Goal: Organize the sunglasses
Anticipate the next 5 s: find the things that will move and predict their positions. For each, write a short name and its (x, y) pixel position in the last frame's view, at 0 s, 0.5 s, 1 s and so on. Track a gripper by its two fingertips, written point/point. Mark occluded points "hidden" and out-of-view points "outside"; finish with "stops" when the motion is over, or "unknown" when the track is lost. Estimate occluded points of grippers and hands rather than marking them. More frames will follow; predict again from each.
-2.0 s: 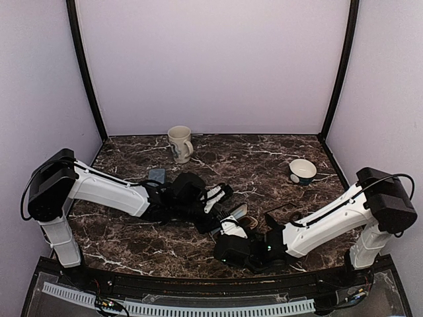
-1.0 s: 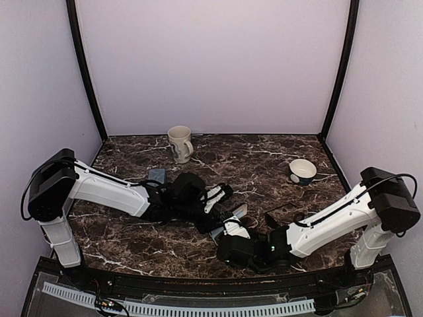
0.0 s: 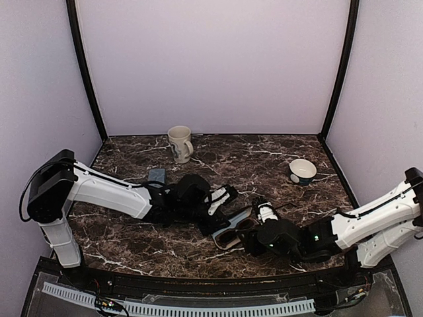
black glasses case: (235, 228) (238, 232) (241, 236) (243, 237) (243, 237) (241, 236) (239, 235) (240, 237) (242, 239) stops
tan-framed sunglasses with brown lenses: (237, 231) (239, 234) (243, 238) (244, 240) (244, 240) (243, 240) (241, 239) (242, 241) (245, 243) stops
robot's left gripper: (225, 219)/(229, 225) (231, 224)/(235, 232) (231, 230)/(235, 237) (229, 230)/(233, 238) (227, 230)/(230, 236) (219, 228)/(222, 234) (219, 228)/(224, 236) (225, 229)/(230, 239) (231, 232)/(236, 243) (232, 235)/(238, 245) (232, 236)/(237, 248)
robot's right gripper: (238, 232)/(255, 227) (248, 226)/(263, 224) (254, 229)/(266, 228) (254, 231)/(266, 230) (253, 233)/(265, 232) (249, 234)/(261, 233) (247, 236)/(258, 235) (249, 240)/(258, 240) stops

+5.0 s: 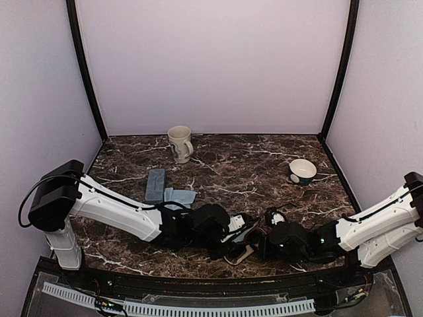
black glasses case: (243, 241) (243, 242) (244, 242) (244, 243) (245, 244) (246, 244) (247, 245) (249, 246) (250, 246) (253, 247) (255, 247)
tan-framed sunglasses with brown lenses: (245, 244) (246, 245) (247, 245) (247, 245) (247, 246) (248, 246) (249, 247) (251, 248) (252, 249) (255, 249) (257, 250)
robot's left gripper: (232, 236)/(237, 248) (231, 234)/(240, 252) (234, 232)/(242, 251) (237, 236)/(243, 251) (238, 237)/(245, 253) (240, 238)/(246, 253) (242, 238)/(248, 255) (242, 241)/(249, 257) (243, 241)/(250, 258) (248, 242)/(253, 261) (249, 243)/(253, 264)

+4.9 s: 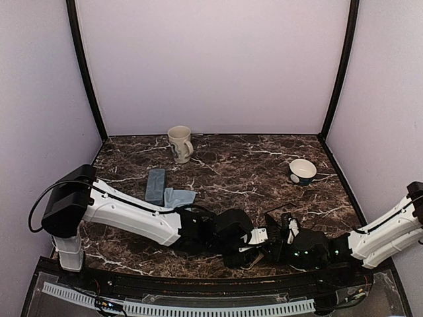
black glasses case: (255, 247) (257, 248) (257, 250) (256, 251) (255, 252) (254, 251) (253, 250) (253, 249) (252, 249) (247, 244) (247, 245)
robot's left gripper: (250, 243)/(253, 263) (251, 244)/(254, 264) (245, 248)/(249, 267) (238, 250)/(245, 269) (237, 245)/(248, 265) (237, 242)/(247, 254) (241, 245)/(248, 253) (241, 243)/(246, 248) (237, 241)/(241, 245) (230, 232)/(234, 236) (226, 230)/(232, 236)
robot's right gripper: (257, 246)/(264, 247) (259, 247)/(267, 248) (256, 249)/(264, 249) (254, 250)/(263, 250) (253, 250)/(262, 250) (253, 250)/(262, 250) (254, 249)/(263, 249) (255, 247)/(264, 247) (260, 240)/(270, 240) (264, 242)/(276, 242) (262, 241)/(273, 242)

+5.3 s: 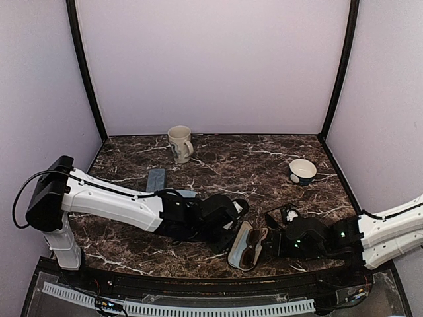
black glasses case: (247, 246) (246, 245) (246, 246) (245, 245) (245, 247) (246, 248) (251, 251) (256, 256) (257, 256) stops
robot's left gripper: (225, 232)/(233, 239) (227, 234)/(236, 242) (234, 236)/(241, 242) (238, 235)/(241, 239) (242, 239)/(245, 242) (248, 259)/(250, 261) (248, 254)/(249, 257) (243, 249)/(250, 257) (245, 245)/(252, 253) (246, 244)/(254, 252) (248, 242)/(255, 251)
robot's right gripper: (262, 242)/(272, 243) (261, 244)/(268, 245) (260, 247)/(266, 248) (255, 249)/(261, 250) (254, 249)/(259, 250) (253, 247)/(257, 248) (262, 247)/(268, 247) (263, 250)/(270, 250) (266, 250)/(272, 251) (269, 246)/(277, 249) (272, 247)/(280, 250)

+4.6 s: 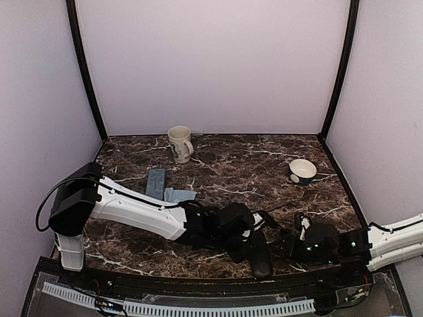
black glasses case: (260, 255) (260, 255) (260, 255) (253, 255) (250, 255) (250, 255) (250, 255) (250, 255) (249, 254) (234, 246) (216, 201)
robot's left gripper: (248, 244)/(255, 252) (247, 241)/(256, 251) (236, 234)/(250, 248) (217, 241)/(233, 255) (221, 240)/(234, 250) (231, 232)/(244, 241) (232, 241)/(248, 257) (242, 240)/(261, 261) (241, 247)/(253, 263) (228, 240)/(238, 255) (205, 200)/(218, 211)
robot's right gripper: (270, 244)/(278, 248) (272, 247)/(280, 250) (267, 245)/(278, 249) (246, 246)/(258, 250) (249, 246)/(263, 249) (248, 256)/(263, 258) (266, 240)/(279, 244) (273, 240)/(287, 244) (273, 238)/(288, 243) (270, 241)/(284, 244) (255, 238)/(270, 240)

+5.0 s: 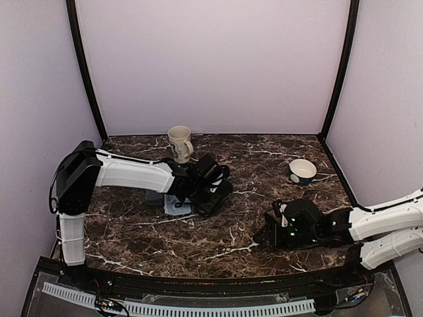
black glasses case: (215, 197) (224, 184) stops
blue-grey rectangular glasses case: (155, 186) (155, 186) (155, 186) (155, 186) (155, 186) (155, 186) (155, 186) (155, 186) (156, 182) (152, 164) (179, 199)
robot's left gripper: (206, 196)/(220, 206) (217, 182)/(231, 189) (211, 186)/(232, 195) (213, 191)/(232, 198) (192, 184)/(215, 193) (142, 177)/(166, 181) (146, 188)/(168, 192) (147, 186)/(168, 189) (149, 184)/(166, 186) (144, 162)/(161, 164) (173, 198)/(181, 202)
robot's right gripper: (254, 237)/(269, 239) (250, 235)/(264, 236) (245, 228)/(260, 229) (244, 226)/(259, 228) (244, 226)/(260, 226) (233, 216)/(251, 213) (231, 222)/(248, 218) (230, 224)/(246, 220) (229, 225)/(245, 221) (223, 215)/(239, 210) (208, 199)/(220, 192)

